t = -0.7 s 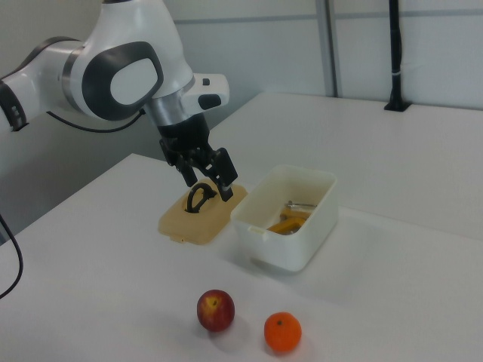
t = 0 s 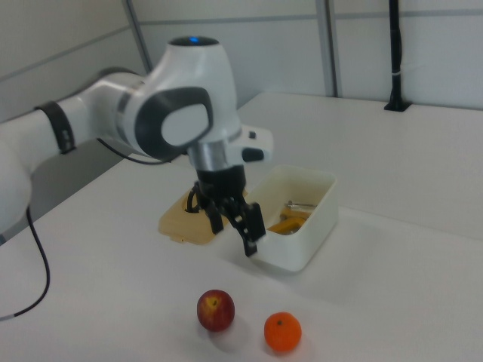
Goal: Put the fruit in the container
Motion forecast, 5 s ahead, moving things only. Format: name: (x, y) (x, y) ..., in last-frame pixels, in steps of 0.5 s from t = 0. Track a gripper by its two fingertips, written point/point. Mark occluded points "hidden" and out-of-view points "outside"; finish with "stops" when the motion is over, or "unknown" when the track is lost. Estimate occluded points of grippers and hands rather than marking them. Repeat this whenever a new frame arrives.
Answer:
orange: (282, 332) (283, 332) (283, 332) (288, 330) (293, 306) (290, 241) (286, 220) (282, 231) stops
gripper: (251, 252)/(220, 232) (298, 316)/(267, 298) (296, 339)/(265, 321) (294, 343)/(268, 327) (301, 331)/(279, 318) (305, 243)/(282, 235) (284, 204)/(262, 200) (278, 212)/(247, 206) (252, 270)/(218, 263) (232, 296)/(197, 291) (233, 313)/(197, 310)

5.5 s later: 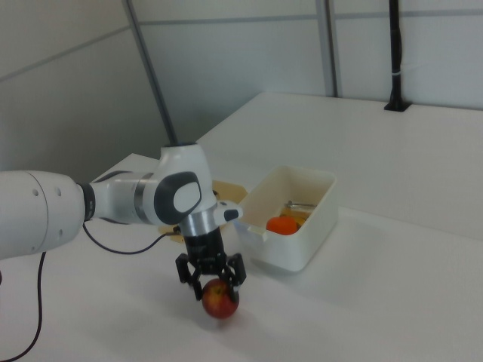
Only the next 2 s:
red apple: (220, 299) (248, 239) (275, 180) (283, 210) (288, 228)
gripper: (235, 301)/(202, 300) (266, 219)/(234, 220) (286, 187)/(260, 181) (284, 194)/(256, 183) (233, 217)/(205, 206)

